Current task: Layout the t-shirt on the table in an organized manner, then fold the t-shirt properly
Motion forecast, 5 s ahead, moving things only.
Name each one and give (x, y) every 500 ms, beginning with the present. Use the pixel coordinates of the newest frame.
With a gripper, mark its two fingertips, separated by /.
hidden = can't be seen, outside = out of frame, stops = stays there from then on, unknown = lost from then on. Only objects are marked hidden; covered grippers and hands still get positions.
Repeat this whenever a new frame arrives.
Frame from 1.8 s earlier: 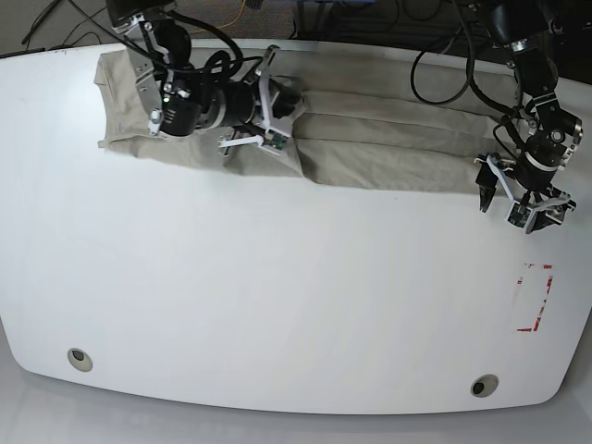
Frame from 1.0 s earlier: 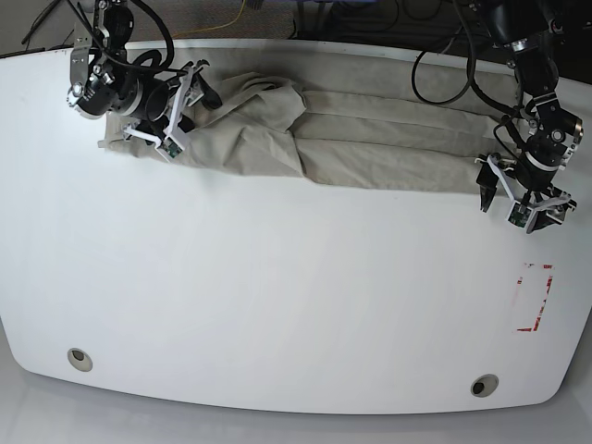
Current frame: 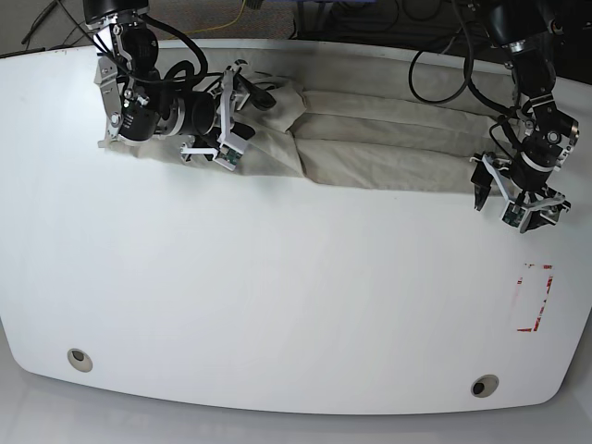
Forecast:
robot's right gripper: (271, 107)/(253, 133) (263, 89)/(249, 116) (260, 85)/(245, 111) (252, 84)/(238, 111) (246, 94)/(231, 121) (252, 90)/(236, 116) (245, 96)/(241, 102) (243, 84)/(242, 85) (236, 75)/(236, 76) (225, 70)/(225, 71) (237, 36)/(233, 48)

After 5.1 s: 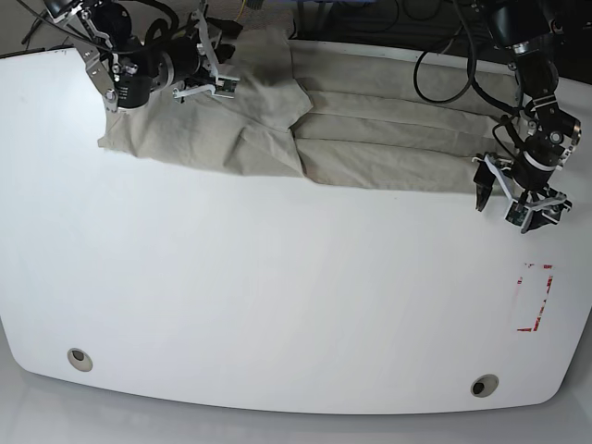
beige t-shirt: (310, 115) (310, 115) (310, 115) (310, 115) (310, 115) (310, 115) (310, 115) (310, 115) (312, 115) (318, 117) (323, 118)
robot's left gripper: (520, 233)/(482, 214) (520, 233)/(482, 214) (521, 239)/(482, 220) (533, 247)/(497, 236) (532, 206)/(532, 206) (543, 189)/(539, 189) (551, 218)/(514, 213) (522, 209)/(488, 202) (518, 202)/(484, 196) (505, 198)/(498, 197) (509, 199)/(507, 198)
robot's right gripper: (239, 32)/(233, 50) (234, 35)/(224, 65) (200, 131)/(180, 158) (182, 152)/(170, 160) (183, 138)/(182, 138) (178, 133)/(177, 133) stops

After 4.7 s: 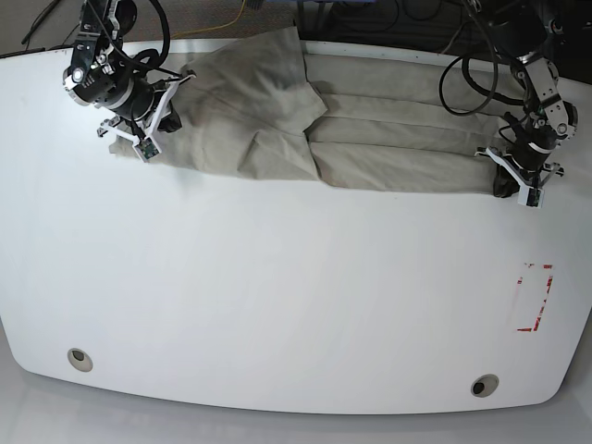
beige t-shirt: (320, 117) (325, 119) (329, 120) (331, 117) (335, 113) stops
robot's left gripper: (504, 197)/(501, 197) (515, 209)/(512, 208) (523, 213)/(520, 212) (534, 194)/(531, 193) (537, 167)/(535, 167) (535, 157)/(532, 156) (529, 138)/(526, 137) (542, 140)/(514, 132) (556, 147)/(524, 140) (558, 161)/(524, 154) (542, 133)/(531, 131)
robot's right gripper: (177, 130)/(176, 130) (177, 130)/(176, 130) (177, 128)/(176, 128) (177, 128)/(176, 128) (180, 127)/(179, 128) (189, 128)/(189, 128) (208, 138)/(207, 138) (223, 121)/(222, 121) stops

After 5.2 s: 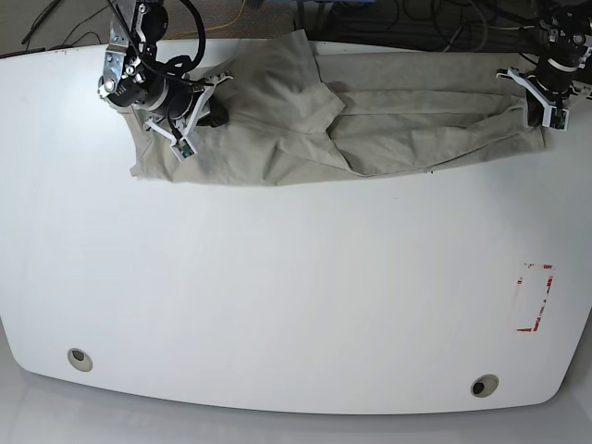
beige t-shirt: (334, 113) (333, 114) (322, 133) (314, 146) (312, 148) (313, 147) (313, 147) (312, 149) (312, 150) (312, 150) (298, 153)
robot's left gripper: (535, 128)/(535, 128) (512, 114)/(512, 114) (498, 153)/(498, 153) (496, 168)/(495, 168) (518, 188)/(496, 180) (573, 191)/(537, 188) (549, 175)/(515, 172) (525, 173)/(492, 168) (515, 175)/(488, 171) (501, 173)/(497, 172) (476, 199)/(472, 197)
robot's right gripper: (221, 123)/(221, 124) (221, 125)/(221, 125) (194, 141)/(194, 142) (177, 146)/(176, 146) stops

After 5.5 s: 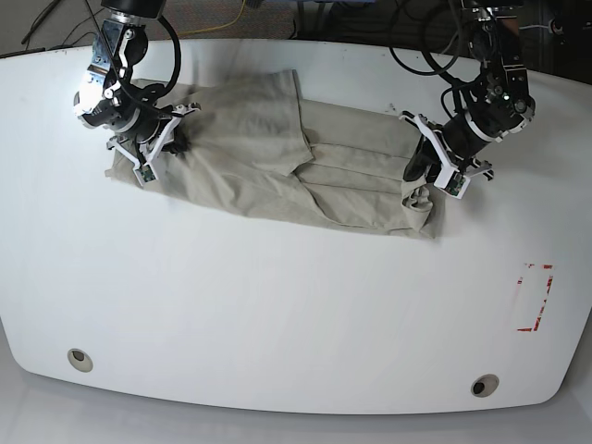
beige t-shirt: (283, 155) (277, 155) (271, 155) (269, 155) (268, 155) (268, 154) (268, 154) (268, 154) (267, 153) stops
robot's left gripper: (412, 185)/(408, 183) (364, 178)/(361, 176) (344, 180)/(341, 178) (321, 176)/(318, 174) (332, 195)/(297, 165) (335, 212)/(296, 179) (415, 256)/(373, 231) (395, 222)/(395, 222) (392, 195)/(392, 195) (383, 174)/(383, 174) (384, 174)/(384, 174)
robot's right gripper: (181, 146)/(181, 146) (186, 146)/(185, 147) (187, 147)/(186, 147) (187, 147)/(186, 147) (187, 147)/(186, 147) (187, 147)/(186, 147) (186, 147)/(186, 147) (187, 147)/(187, 147) (184, 145)/(184, 145) (187, 159)/(187, 159) (130, 171)/(106, 171)

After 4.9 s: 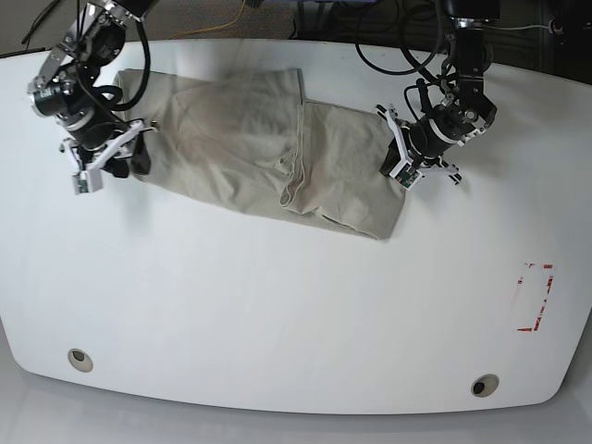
beige t-shirt: (265, 151) (265, 151) (265, 152) (266, 152) (268, 152) (270, 153) (284, 157) (303, 163) (314, 166) (323, 168) (327, 169)
robot's right gripper: (144, 173)/(130, 175) (96, 149)/(74, 138) (115, 129)/(100, 115) (133, 135)/(117, 123) (154, 143)/(137, 132) (149, 140)/(147, 139) (179, 163)/(177, 163) (248, 177)/(245, 177) (287, 188)/(284, 189) (314, 196)/(311, 197) (340, 192)/(337, 193)

